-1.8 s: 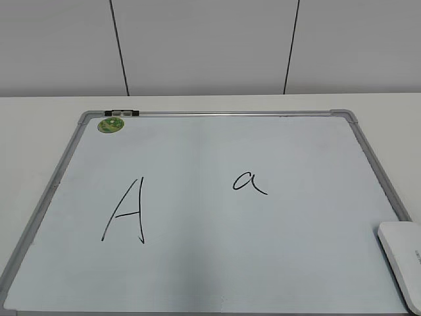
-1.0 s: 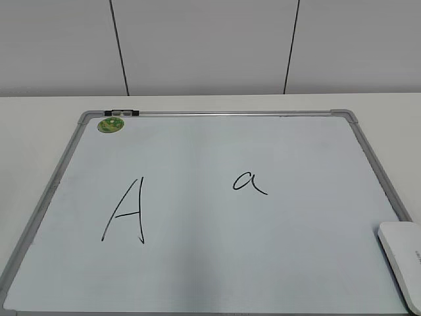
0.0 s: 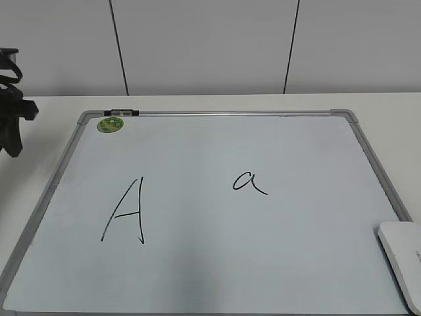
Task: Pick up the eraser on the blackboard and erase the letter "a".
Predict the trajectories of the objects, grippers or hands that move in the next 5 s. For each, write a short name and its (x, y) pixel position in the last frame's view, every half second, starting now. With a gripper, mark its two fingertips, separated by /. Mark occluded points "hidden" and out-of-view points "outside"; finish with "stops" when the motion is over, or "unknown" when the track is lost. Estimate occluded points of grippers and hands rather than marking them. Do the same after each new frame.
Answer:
robot's left gripper: (25, 136)/(41, 137) (50, 156)/(65, 156) (57, 168)/(71, 168) (62, 176)/(75, 176) (69, 176)/(71, 176) stops
robot's right gripper: outside outside outside outside outside outside outside outside (414, 253)/outside (404, 261)/outside (395, 264)/outside

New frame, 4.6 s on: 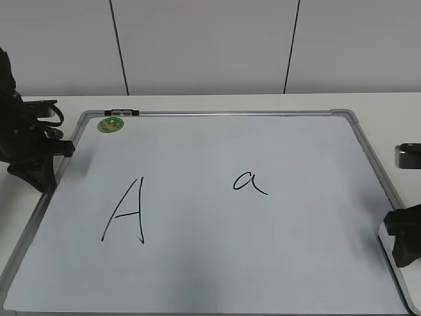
white board eraser: (416, 267) (416, 267) (416, 267) (416, 267) (416, 267) (412, 255) (374, 210) (328, 183) (291, 176) (246, 187) (238, 168)
robot's right gripper: (402, 263)/outside (393, 262)/outside (394, 258)/outside (395, 259)/outside (396, 271)/outside (396, 270)/outside (360, 201)/(397, 200) (284, 174)/(313, 170) (269, 179)/(296, 175) (218, 201)/(245, 191) (196, 197)/(223, 187)

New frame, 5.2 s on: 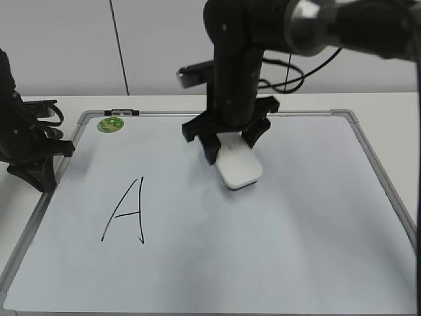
white board eraser: (234, 160) (312, 124) (384, 168) (386, 173) (378, 177) (372, 174) (376, 175) (373, 179) stops
robot's left gripper: (71, 177)/(74, 176) (71, 177)/(74, 176) (71, 177)/(74, 176) (71, 177)/(74, 177) (71, 177)/(74, 177) (71, 177)/(74, 177) (71, 177)/(74, 177) (71, 177)/(74, 177) (71, 176)/(74, 176) (52, 149)/(81, 148) (17, 114)/(54, 115)
robot's right gripper: (213, 157)/(241, 146) (303, 116)/(336, 109) (363, 168)/(398, 168) (367, 177)/(401, 177) (357, 176)/(390, 176) (351, 175)/(383, 175) (357, 175)/(389, 176) (354, 180)/(385, 182) (348, 178)/(387, 180) (352, 156)/(392, 158) (370, 121)/(412, 126)

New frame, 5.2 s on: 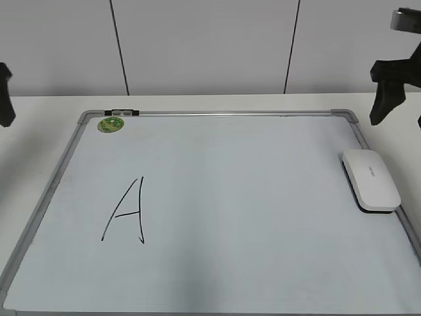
robot's left gripper: outside/(34, 102) outside outside outside stops
robot's right gripper: (373, 121)/(415, 126) (353, 139)/(397, 141) (410, 211)/outside outside stops

